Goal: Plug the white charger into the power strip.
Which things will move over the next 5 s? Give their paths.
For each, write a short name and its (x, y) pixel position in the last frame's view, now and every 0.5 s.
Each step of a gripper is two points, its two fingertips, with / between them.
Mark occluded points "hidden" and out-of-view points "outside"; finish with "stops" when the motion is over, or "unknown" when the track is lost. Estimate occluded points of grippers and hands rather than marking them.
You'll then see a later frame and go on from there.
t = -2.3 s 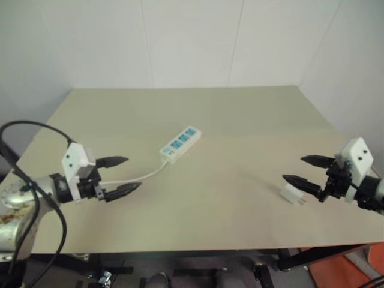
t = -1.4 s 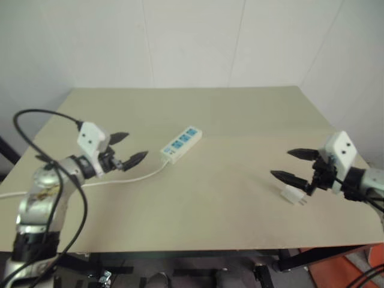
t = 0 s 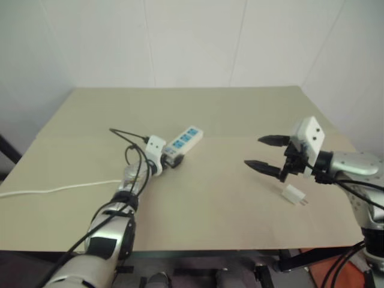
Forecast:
white power strip with blue sockets: (182, 145) (187, 145) (196, 152) (218, 185) (221, 193) (222, 194) (222, 195) stops
white charger: (294, 194) (297, 196) (298, 197) (298, 197) (298, 197) (298, 197) (298, 197) (298, 197) (298, 197) (284, 183) (247, 162)
left gripper: (167, 147)/(184, 155) (172, 148)/(187, 156) (179, 152)/(192, 164) (199, 176)/(204, 196) (202, 181)/(205, 203) (202, 182)/(206, 204) (203, 183)/(206, 205) (203, 184)/(206, 205) stops
right gripper: (257, 140)/(244, 161) (257, 138)/(243, 160) (259, 137)/(244, 159) (266, 137)/(251, 158) (277, 140)/(263, 162) (281, 158)/(271, 175) (286, 177)/(279, 188) (289, 190)/(283, 197) (290, 191)/(284, 198) (277, 177)/(271, 183) (241, 156)/(235, 161)

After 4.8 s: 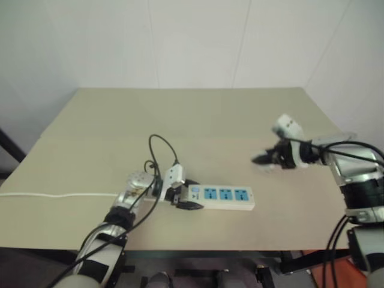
white charger: (263, 161) (223, 164) (203, 178) (200, 181) (202, 180) (202, 181) (202, 183) (204, 184) (206, 184) (209, 185) (210, 186)
right gripper: (257, 155)/(251, 160) (218, 156)/(212, 163) (199, 169)/(193, 178) (195, 172)/(190, 182) (197, 171)/(193, 181) (197, 173)/(193, 182) (197, 174)/(193, 183) (199, 175)/(195, 185) (201, 176)/(198, 186) (204, 177)/(200, 187) (205, 178)/(201, 188)

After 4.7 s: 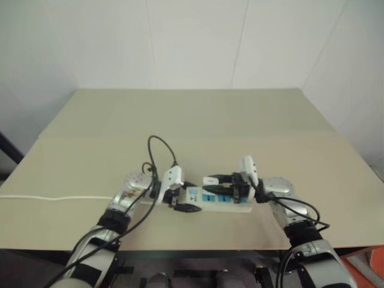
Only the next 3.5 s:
left gripper: (199, 187)/(202, 209) (198, 187)/(202, 210) (198, 188)/(201, 211) (197, 189)/(201, 212) (195, 189)/(199, 212) (195, 189)/(199, 213) (190, 183)/(193, 208) (149, 174)/(153, 201)
right gripper: (205, 177)/(202, 187) (205, 179)/(201, 189) (204, 180)/(201, 190) (204, 181)/(200, 191) (205, 179)/(201, 194) (216, 176)/(213, 197) (241, 168)/(238, 190) (275, 170)/(268, 192)

